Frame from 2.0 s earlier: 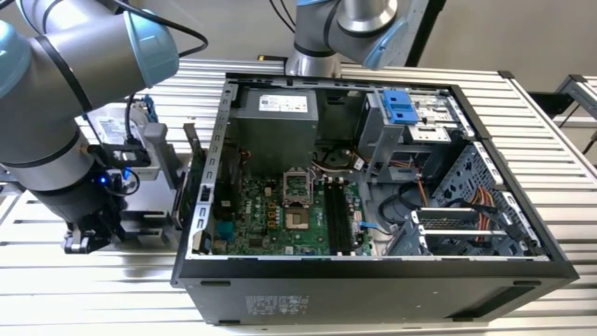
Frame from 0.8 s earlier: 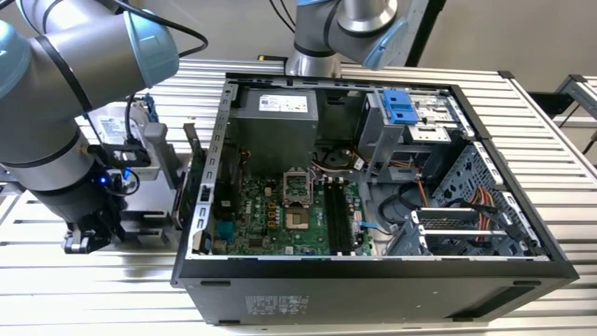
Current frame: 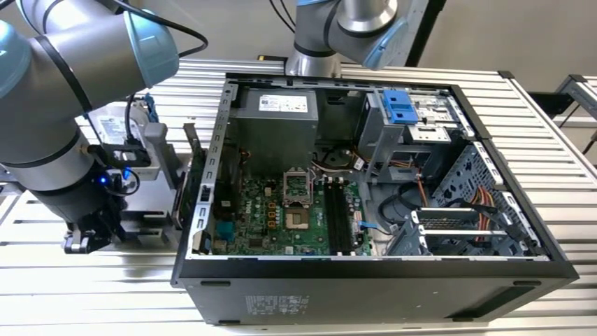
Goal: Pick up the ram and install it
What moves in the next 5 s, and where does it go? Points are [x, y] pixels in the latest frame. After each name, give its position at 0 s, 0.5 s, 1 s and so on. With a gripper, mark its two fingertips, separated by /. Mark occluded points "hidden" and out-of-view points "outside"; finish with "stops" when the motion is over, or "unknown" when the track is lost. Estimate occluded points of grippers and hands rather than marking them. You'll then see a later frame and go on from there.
gripper: [118, 239]/[118, 239] [118, 239]/[118, 239] [117, 238]/[117, 238] [116, 237]/[116, 237] [115, 236]/[115, 236] [115, 234]/[115, 234] [114, 234]/[114, 234] [113, 232]/[113, 232] stops

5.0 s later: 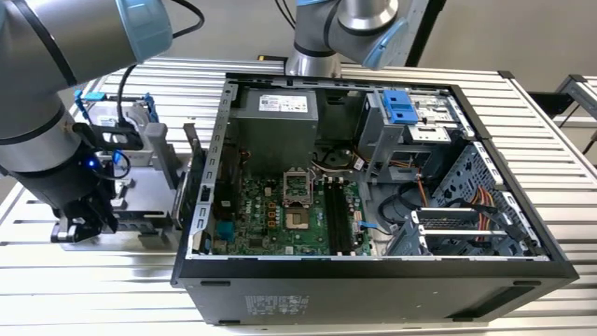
RAM module: [108, 223] [107, 221] [106, 220] [104, 218] [102, 216] [100, 214] [98, 212] [97, 210] [95, 208] [93, 206] [92, 205]
gripper: [110, 229]/[110, 229] [109, 228]/[109, 228] [108, 226]/[108, 226] [106, 223]/[106, 223] [104, 221]/[104, 221] [102, 218]/[102, 218] [100, 216]/[100, 216] [99, 214]/[99, 214] [97, 212]/[97, 212] [95, 210]/[95, 210] [94, 208]/[94, 208]

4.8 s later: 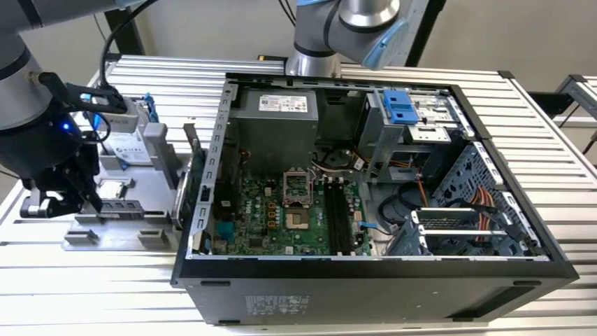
RAM module: [92, 205] [91, 204] [89, 202] [88, 201] [87, 199] [86, 198] [85, 197] stops
gripper: [94, 209]/[94, 209] [93, 207]/[93, 207] [92, 205]/[92, 205] [90, 204]/[90, 204] [89, 203]/[89, 203] [88, 201]/[88, 201] [87, 200]/[87, 200] stops

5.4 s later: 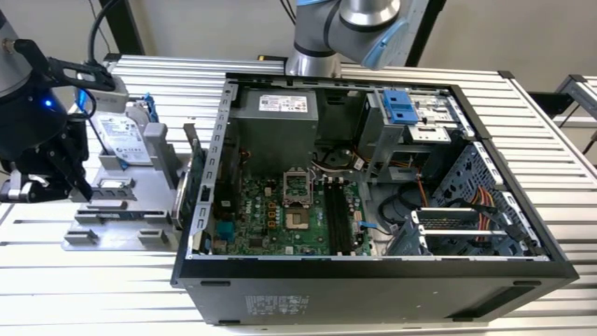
RAM module: [82, 193] [81, 193] [79, 191] [77, 189] [75, 186] [73, 183] [71, 181] [70, 179] stops
gripper: [84, 197]/[84, 197] [83, 196]/[83, 196] [82, 194]/[82, 194] [80, 192]/[80, 192] [78, 189]/[78, 189] [76, 187]/[76, 187] [74, 184]/[74, 184] [73, 182]/[73, 182] stops

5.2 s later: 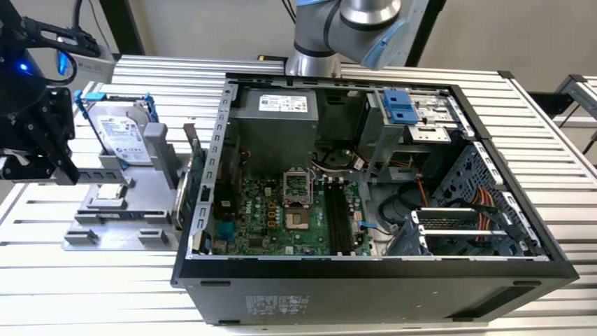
RAM module: [67, 176] [66, 175] [66, 174] [65, 173] [64, 172] [63, 171] [62, 170] [60, 167] [58, 165] [56, 162] [55, 160]
gripper: [71, 179]/[71, 179] [70, 179]/[70, 179] [69, 178]/[69, 178] [69, 177]/[69, 177] [68, 176]/[68, 176] [67, 175]/[67, 175] [66, 173]/[66, 173] [64, 171]/[64, 171] [62, 168]/[62, 168] [60, 166]/[60, 166] [58, 163]/[58, 163]

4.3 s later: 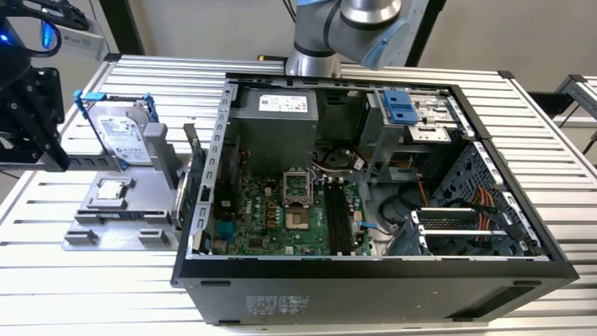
RAM module: [57, 163] [55, 161] [54, 159] [52, 157] [51, 155] [52, 154] [54, 154] [56, 154] [59, 154] [65, 154] [74, 154]
gripper: [61, 167]/[61, 167] [59, 164]/[59, 164] [57, 161]/[57, 161] [55, 158]/[55, 158] [54, 157]/[54, 157] [54, 157]/[54, 157] [58, 157]/[58, 157] [62, 157]/[62, 157] [63, 157]/[63, 157] [70, 157]/[70, 157] [78, 158]/[78, 158]

